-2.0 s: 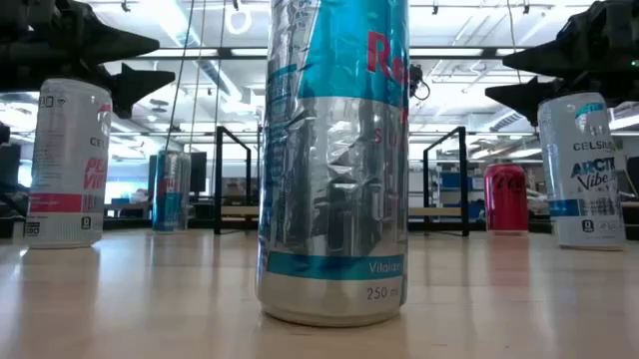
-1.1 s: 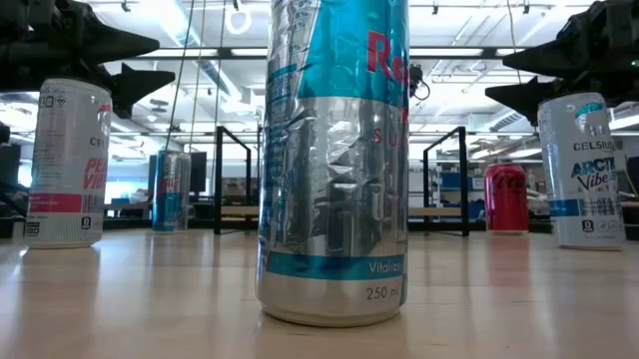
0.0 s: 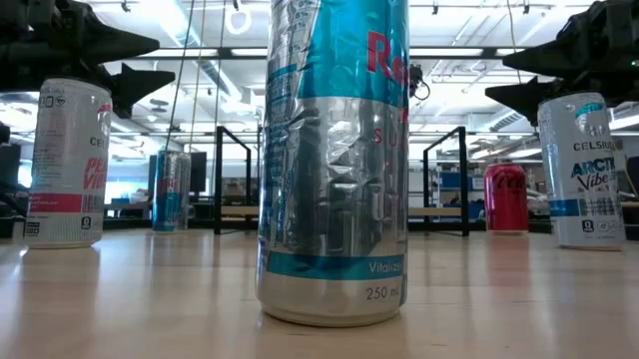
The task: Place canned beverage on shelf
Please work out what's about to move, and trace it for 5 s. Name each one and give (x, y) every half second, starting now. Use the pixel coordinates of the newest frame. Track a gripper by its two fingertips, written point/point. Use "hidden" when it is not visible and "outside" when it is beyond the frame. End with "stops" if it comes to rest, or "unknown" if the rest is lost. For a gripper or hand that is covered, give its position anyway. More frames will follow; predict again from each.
robot's left gripper: (175, 78)/(160, 49) (175, 78)/(160, 49) (175, 78)/(160, 49) (175, 78)/(160, 49) (174, 70)/(159, 40) (174, 70)/(159, 41) (174, 69)/(159, 39) (175, 76)/(160, 50) (175, 78)/(160, 52) (177, 80)/(167, 59) (176, 85)/(164, 62)
robot's right gripper: (500, 65)/(484, 95) (500, 65)/(484, 95) (500, 65)/(484, 95) (500, 64)/(484, 94) (502, 41)/(484, 77) (487, 65)/(486, 92) (487, 59)/(492, 82) (503, 66)/(524, 84) (495, 59)/(522, 74) (495, 106)/(529, 112) (484, 145)/(520, 150)

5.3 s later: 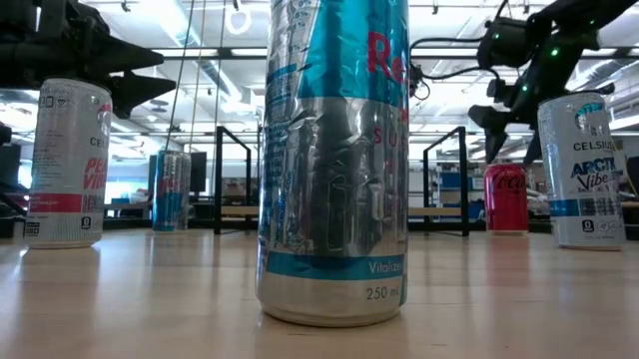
red Coca-Cola can: (506, 199) (506, 199) (504, 197) (483, 149) (447, 90) (404, 114) (399, 142) (398, 158) hidden hidden hidden
robot's left gripper: (176, 86)/(164, 62) (176, 87)/(164, 63) (176, 89)/(164, 65) (176, 89)/(164, 65) (176, 89)/(164, 65) (175, 98)/(163, 75) (174, 99)/(163, 77) (175, 91)/(164, 68) (176, 68)/(163, 40) stops
robot's right gripper: (485, 163)/(523, 164) (481, 181)/(517, 179) (484, 177)/(515, 176) (465, 127)/(493, 127) (431, 70)/(456, 78) (394, 98)/(419, 106) (383, 130)/(407, 136) (387, 142)/(411, 145) (379, 149)/(403, 152) (367, 158)/(389, 161) (364, 154)/(389, 158)

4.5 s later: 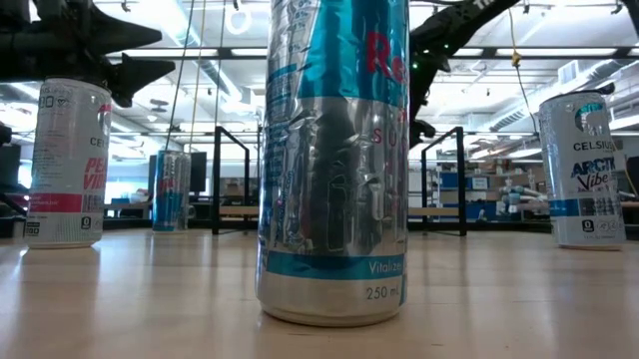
robot's right gripper: (367, 158)/(389, 161) (364, 154)/(389, 158) (358, 148)/(382, 154) (362, 126)/(380, 132) (369, 131)/(383, 140) (373, 144)/(386, 152) (369, 143)/(383, 150) (369, 154)/(383, 157) (379, 152)/(393, 155) (391, 154)/(406, 156) (389, 154)/(406, 156)

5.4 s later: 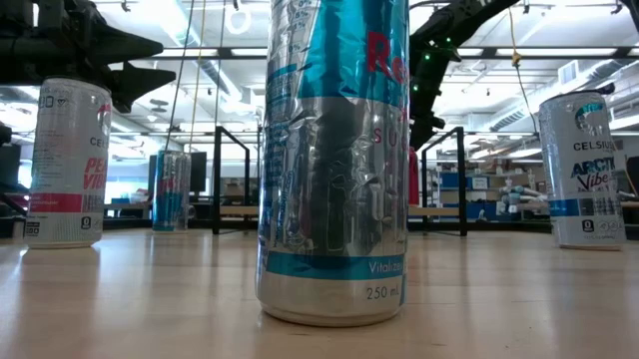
robot's left gripper: (176, 76)/(164, 51) (176, 77)/(164, 51) (176, 77)/(164, 53) (178, 92)/(167, 73) (175, 67)/(175, 46) (179, 95)/(188, 84) (167, 126)/(179, 116) (170, 143)/(183, 134) (172, 158)/(185, 150) (174, 145)/(188, 136) (177, 143)/(186, 135)
robot's right gripper: (388, 154)/(407, 157) (379, 140)/(399, 145) (356, 111)/(374, 130) (351, 104)/(367, 124) (358, 58)/(371, 83) (379, 53)/(393, 74) (384, 69)/(397, 88) (386, 78)/(400, 96) stops

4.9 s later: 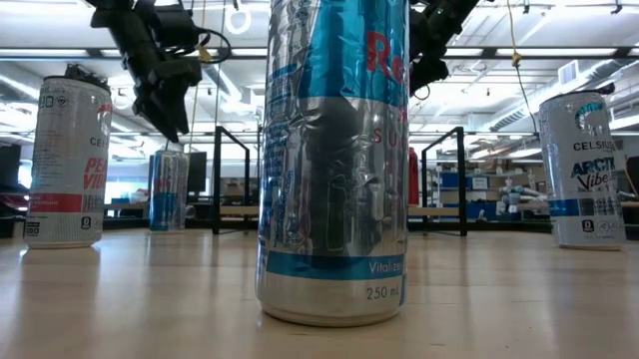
blue and silver Red Bull can: (169, 191) (169, 191) (169, 191) (169, 191) (169, 191) (169, 191) (169, 191) (168, 191) (177, 167) (196, 108) (218, 75)
robot's left gripper: (177, 142)/(186, 134) (177, 142)/(187, 135) (178, 142)/(188, 134) (179, 141)/(190, 134) (164, 157)/(178, 150) (172, 167)/(185, 160) (168, 172)/(179, 168) (166, 172)/(174, 169) (173, 153)/(183, 149) (184, 90)/(196, 86) (207, 52)/(221, 45)
robot's right gripper: (386, 78)/(400, 96) (382, 75)/(396, 93) (359, 53)/(374, 73) (346, 27)/(360, 48) (343, 16)/(357, 38) stops

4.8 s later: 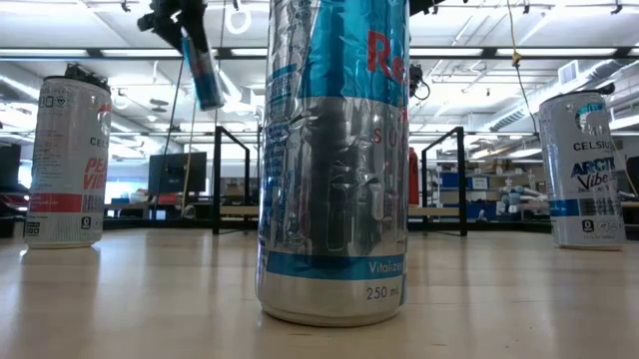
blue and silver Red Bull can: (203, 72) (241, 80) hidden hidden hidden hidden hidden hidden hidden hidden hidden
robot's left gripper: (194, 58)/(208, 52) (233, 69)/(248, 62) (270, 101)/(285, 96) (275, 120)/(290, 116) (279, 138)/(292, 135) (277, 146)/(290, 143) (277, 153)/(290, 150) (274, 154)/(285, 152) (273, 154)/(287, 151) (275, 107)/(288, 100) (266, 66)/(279, 57)
robot's right gripper: (344, 16)/(357, 38) (344, 16)/(357, 38) (344, 16)/(357, 38) (343, 15)/(357, 37) (342, 4)/(355, 27) (344, 30)/(357, 50) (340, 48)/(354, 66) (341, 49)/(355, 67) (341, 50)/(355, 67) (338, 50)/(350, 68) (322, 46)/(331, 64)

